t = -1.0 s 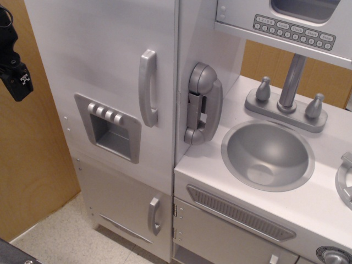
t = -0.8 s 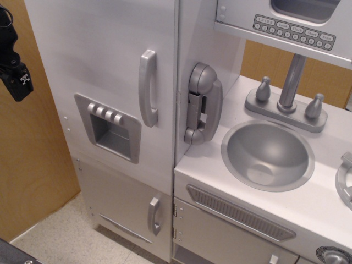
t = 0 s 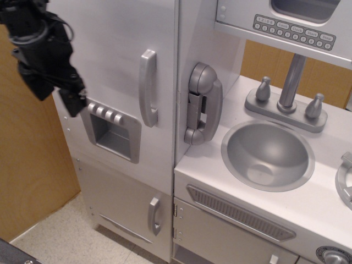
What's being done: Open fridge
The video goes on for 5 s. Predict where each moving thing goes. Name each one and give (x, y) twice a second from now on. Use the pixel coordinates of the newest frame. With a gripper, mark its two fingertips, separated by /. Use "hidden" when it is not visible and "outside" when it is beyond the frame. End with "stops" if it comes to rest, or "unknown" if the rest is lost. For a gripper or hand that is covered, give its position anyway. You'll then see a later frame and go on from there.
silver fridge door with dispenser: (110, 86) (110, 86) (110, 86) (110, 86) (110, 86) (104, 89) (80, 97) (79, 98) (78, 98) stops
black robot gripper: (42, 100)/(74, 117) (88, 100)/(119, 118) (109, 101)/(141, 118) (122, 100)/(148, 113) (135, 100)/(155, 108) (119, 108)/(132, 115) (68, 121)/(83, 129) (80, 147)/(106, 162) (92, 174)/(130, 195) (130, 145)/(168, 161) (115, 124)/(155, 136)

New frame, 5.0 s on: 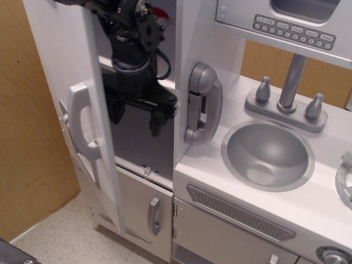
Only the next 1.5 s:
silver fridge door with dispenser: (76, 100) (52, 117) (30, 122) (24, 110)
black robot gripper: (115, 124)/(155, 136) (69, 142)/(107, 158) (13, 126)/(48, 141) (0, 114)/(9, 128)

